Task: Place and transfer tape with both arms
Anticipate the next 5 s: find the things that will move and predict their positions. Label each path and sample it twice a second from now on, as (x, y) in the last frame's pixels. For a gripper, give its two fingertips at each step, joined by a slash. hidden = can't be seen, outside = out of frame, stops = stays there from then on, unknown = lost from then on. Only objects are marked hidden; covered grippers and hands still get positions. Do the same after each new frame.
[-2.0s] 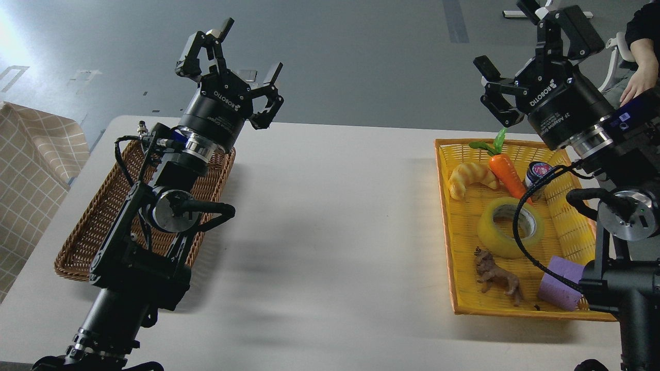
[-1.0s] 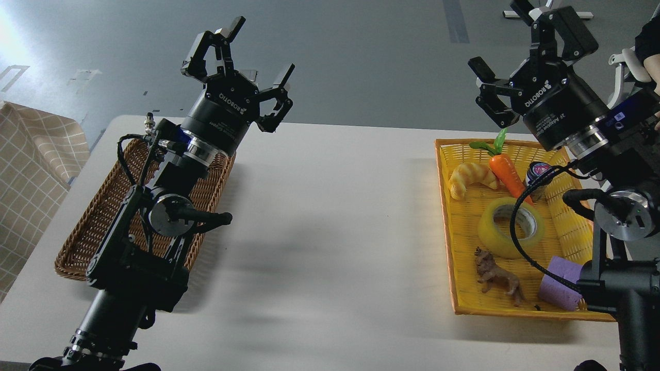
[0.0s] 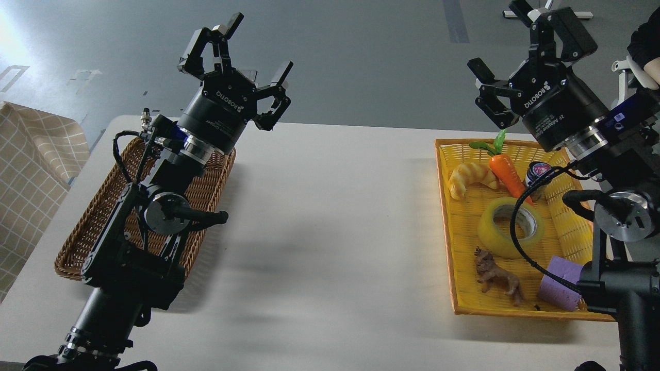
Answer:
robot's right gripper: (514, 3)/(474, 57) (515, 1)/(474, 56) (508, 21)/(479, 72) (559, 18)/(531, 69) (621, 19)/(617, 65) outside outside outside (568, 131)/(618, 136) (547, 169)/(591, 179) (530, 195)/(570, 205)

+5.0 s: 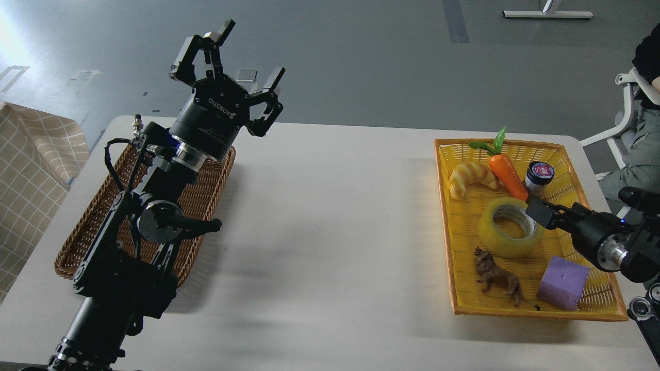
yellow tape roll: (510, 228) (510, 228) (510, 228) (510, 228) (510, 228) (510, 228) (509, 227) (508, 207) (512, 145) (460, 112) (366, 147)
robot's right gripper: (529, 196)/(570, 205) (519, 211)/(559, 218) (520, 211)/(560, 212) (522, 220)/(559, 222) (514, 225)/(550, 227) (513, 220)/(545, 221) (520, 222)/(533, 223) (519, 218)/(530, 219) (544, 154)/(556, 154) (473, 105)/(482, 105) (380, 141)/(388, 140)

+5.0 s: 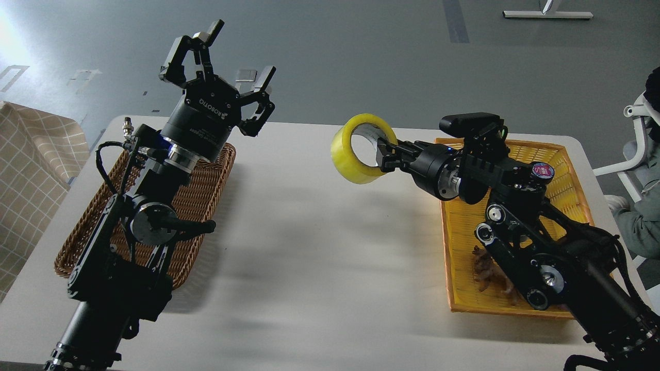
yellow tape roll: (364, 148) (349, 196) (348, 203) (354, 202) (356, 202) (357, 207) stops
robot's left gripper: (218, 24)/(266, 65) (212, 26)/(260, 67) (205, 26)/(256, 66) (204, 26)/(255, 66) (202, 26)/(254, 66) (203, 26)/(254, 66) (203, 27)/(255, 67) (203, 27)/(255, 66) (200, 26)/(251, 66) (204, 26)/(255, 67) (231, 48)/(267, 87)
robot's right gripper: (378, 143)/(387, 142) (362, 189)/(371, 188) (360, 197)/(370, 195) (366, 193)/(376, 192) (367, 196)/(378, 194) (366, 196)/(383, 193) (361, 187)/(389, 183) (334, 118)/(375, 112) (363, 38)/(403, 48) outside/(531, 31) outside/(598, 75)

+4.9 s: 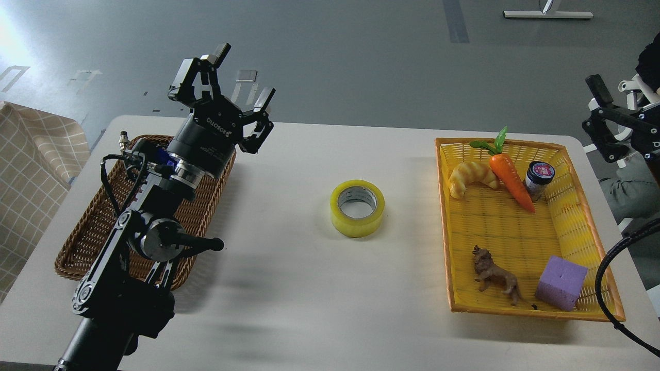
robot's left gripper: (226, 47)/(266, 86) (299, 45)/(297, 77) (353, 119)/(322, 130) (340, 165)/(306, 167) (343, 149)/(308, 150) (358, 164)/(320, 156) (367, 164)/(329, 156) (359, 182)/(323, 173) (361, 188)/(325, 178) (351, 194)/(316, 184) (352, 195)/(320, 185)
robot's right gripper: outside/(596, 74) outside/(599, 77) outside/(616, 34) outside/(613, 26) outside/(613, 24) outside/(617, 12) outside/(618, 16) outside/(618, 17) outside/(614, 24) outside/(614, 26) outside/(613, 30)

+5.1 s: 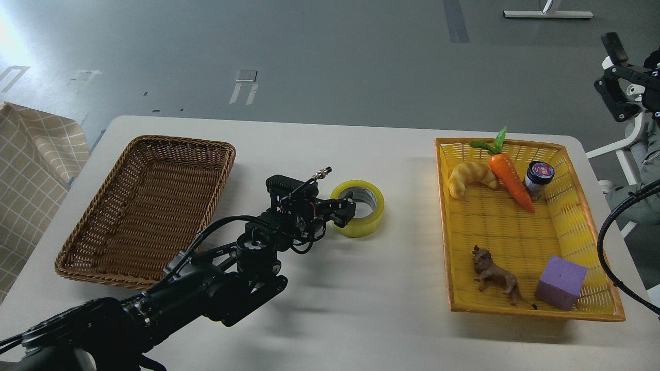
yellow tape roll: (357, 208) (356, 209) (352, 208) (345, 182) (305, 149) (178, 119) (165, 145) (162, 176) (157, 200) (161, 205) (165, 211)
brown wicker basket: (147, 211) (147, 211) (147, 211) (147, 211) (147, 211) (147, 211) (147, 211) (147, 211) (147, 211) (155, 214) (163, 217)
robot's left gripper: (352, 195)/(320, 186) (349, 197)/(329, 192) (345, 196)/(335, 193) (355, 178)/(351, 177) (289, 127)/(285, 126) (158, 101)/(153, 99) (136, 149)/(132, 147) (130, 174)/(126, 172) (145, 186)/(139, 183) (163, 202)/(129, 184) (155, 162)/(118, 146)
robot's right gripper: outside/(612, 32) outside/(608, 42) outside/(606, 49) outside/(605, 52) outside/(604, 51) outside/(603, 52) outside/(601, 61) outside/(601, 68) outside/(603, 73) stops

